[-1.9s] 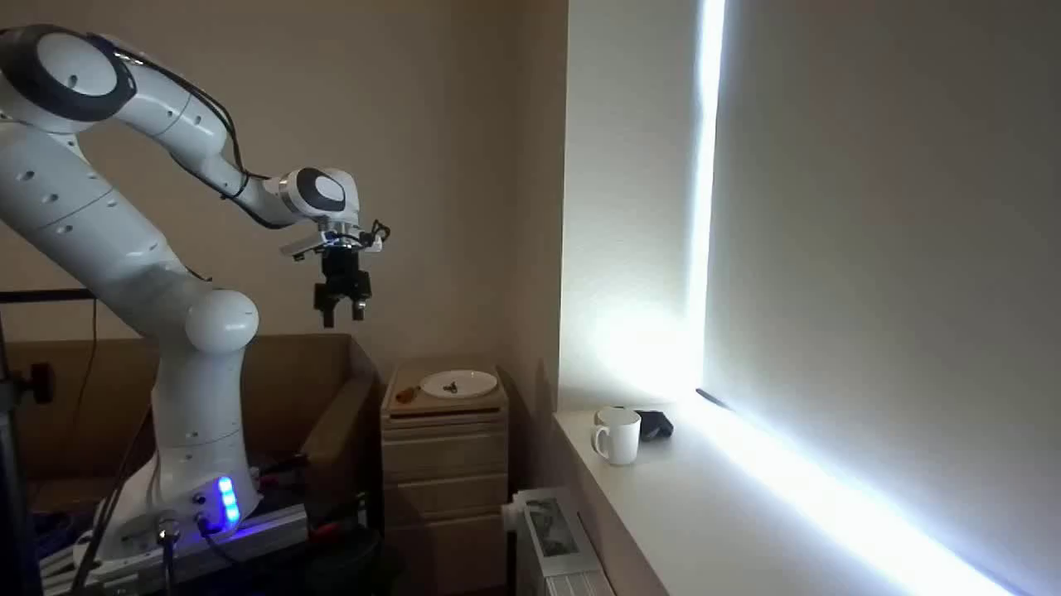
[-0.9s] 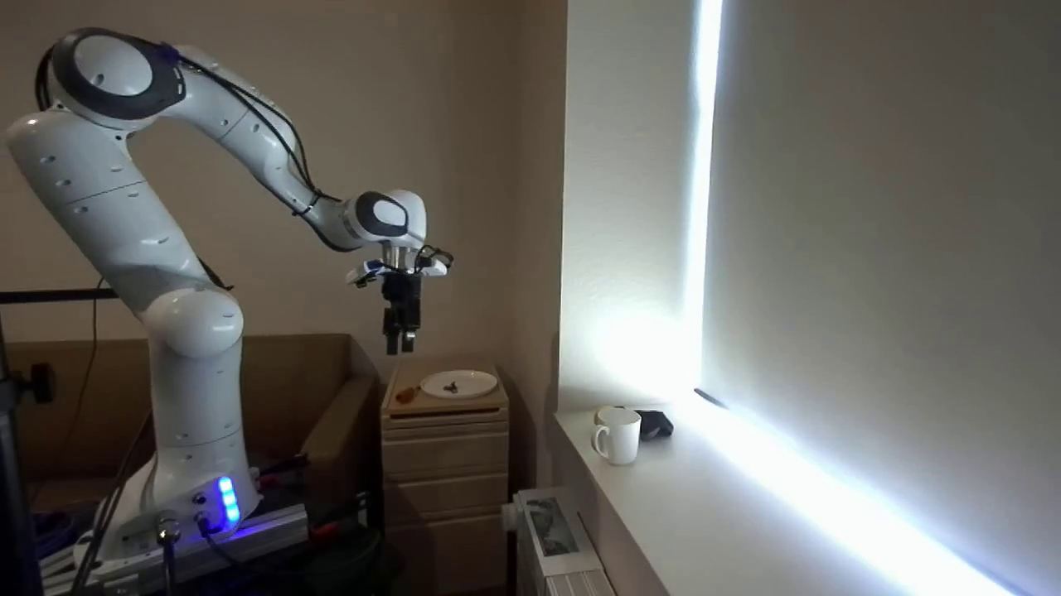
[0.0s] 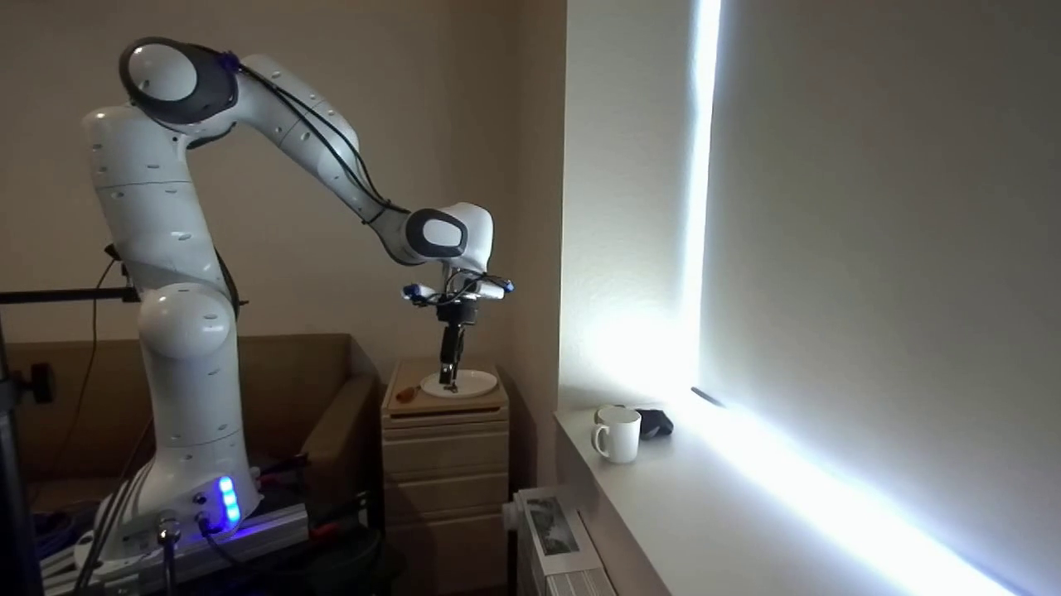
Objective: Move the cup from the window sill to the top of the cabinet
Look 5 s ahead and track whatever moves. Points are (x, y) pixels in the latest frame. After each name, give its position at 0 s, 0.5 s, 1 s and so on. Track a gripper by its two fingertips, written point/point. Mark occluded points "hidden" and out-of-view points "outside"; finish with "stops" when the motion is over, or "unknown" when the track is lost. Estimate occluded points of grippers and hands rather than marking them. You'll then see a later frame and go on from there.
white mug: (617, 435) (617, 435) (617, 435) (617, 435) (617, 435) (617, 435) (617, 435) (617, 435) (612, 428) (607, 421) (578, 400)
gripper: (447, 383)/(450, 379) (512, 389)/(525, 380) (514, 393)/(534, 384) (547, 396)/(576, 386) (563, 398)/(595, 387) (581, 417)/(615, 405) (579, 431)/(615, 420) (584, 444)/(608, 438) (599, 444)/(603, 443) (597, 443)/(599, 442) (568, 406)/(570, 405)

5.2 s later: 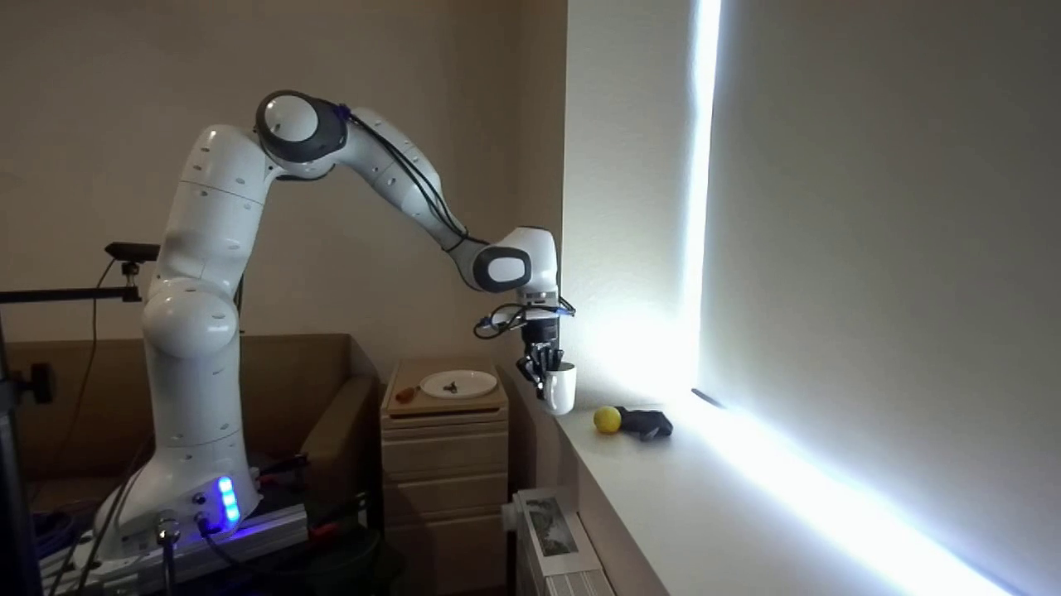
white mug: (557, 387) (503, 359) (452, 350) (403, 341) (384, 335) (371, 327) (362, 320) (371, 333) (386, 342) (393, 348) (403, 357)
gripper: (545, 398)/(546, 397) (490, 368)/(491, 367) (467, 371)/(467, 370) (401, 348)/(401, 347) (391, 342)/(390, 341) (365, 336)/(365, 335) (362, 326)/(362, 325) (374, 346)/(374, 346) (385, 351)/(385, 351) (387, 354)/(388, 354) (399, 364)/(400, 364)

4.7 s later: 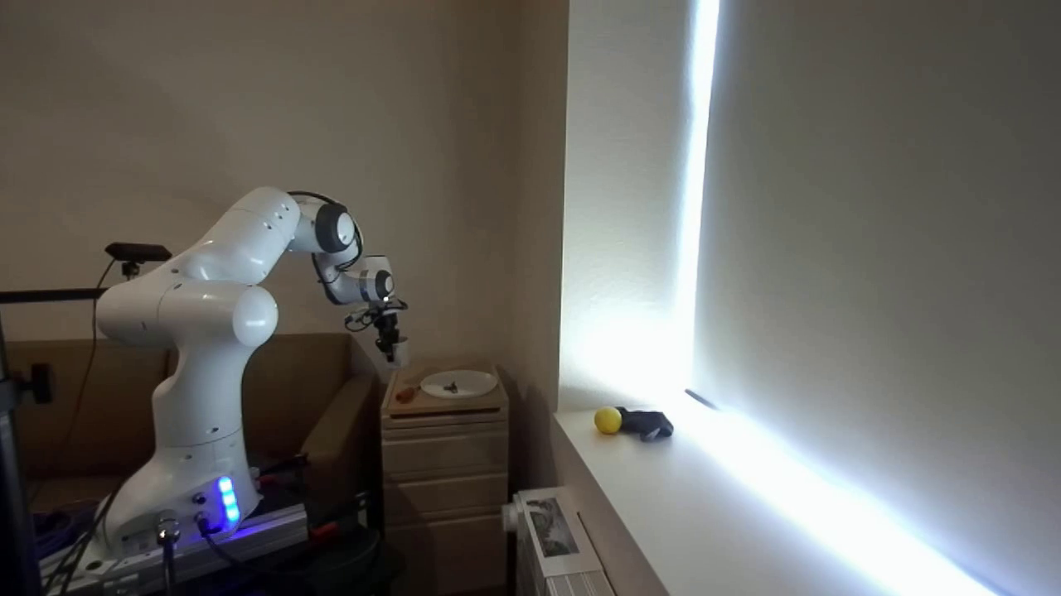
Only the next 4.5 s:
white mug: (396, 353) (407, 359) (404, 362) (400, 365) (404, 370) stops
gripper: (392, 361)/(392, 361) (400, 364)/(401, 364) (392, 363)/(393, 363) (393, 370)/(394, 369) (396, 376)/(397, 376) (397, 378)/(397, 378) (399, 378)/(400, 378) (398, 379)/(403, 377) (393, 372)/(407, 366) (395, 331)/(413, 322)

